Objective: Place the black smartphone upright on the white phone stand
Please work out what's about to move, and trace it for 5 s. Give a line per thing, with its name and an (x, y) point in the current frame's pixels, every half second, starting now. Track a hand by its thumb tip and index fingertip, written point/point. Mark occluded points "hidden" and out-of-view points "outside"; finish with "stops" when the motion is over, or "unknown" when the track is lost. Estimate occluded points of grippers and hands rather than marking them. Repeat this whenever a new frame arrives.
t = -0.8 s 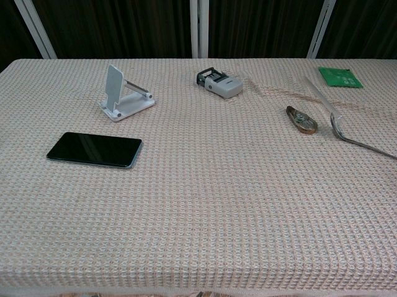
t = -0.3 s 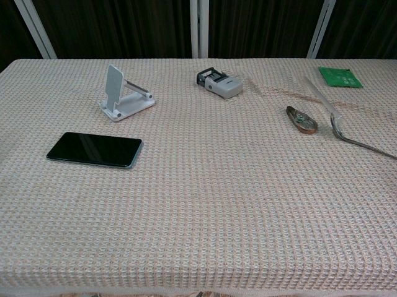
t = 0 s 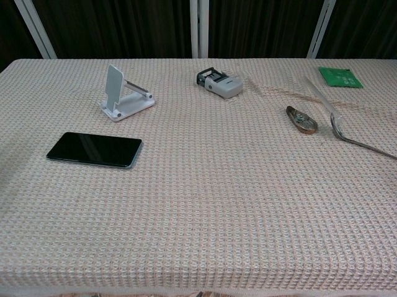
black smartphone: (95, 150) (95, 150) (95, 150) (95, 150) (96, 150) (96, 149) (98, 145) (90, 122) (70, 85) (77, 62) (101, 49)
robot hand: outside (44, 158)/(76, 100) (74, 165)/(110, 117) (92, 168)/(128, 129) (99, 168)/(131, 136) (99, 167)/(129, 137) (100, 163)/(129, 131) (93, 139)/(116, 101) (77, 97)/(86, 56) (88, 66)/(84, 30) (113, 48)/(100, 20)

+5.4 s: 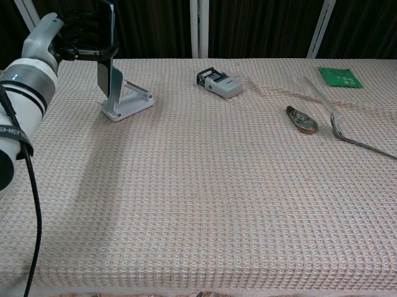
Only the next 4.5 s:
black smartphone: (106, 48) (117, 61) (117, 67) (112, 69) (113, 71) (115, 73) stops
robot hand: (117, 48)/(103, 21) (129, 62)/(115, 34) (129, 67)/(115, 39) (123, 69)/(109, 41) (124, 71)/(110, 44) (127, 73)/(113, 46) (128, 72)/(114, 45) (128, 72)/(111, 41) (127, 72)/(105, 33) (122, 64)/(100, 17)

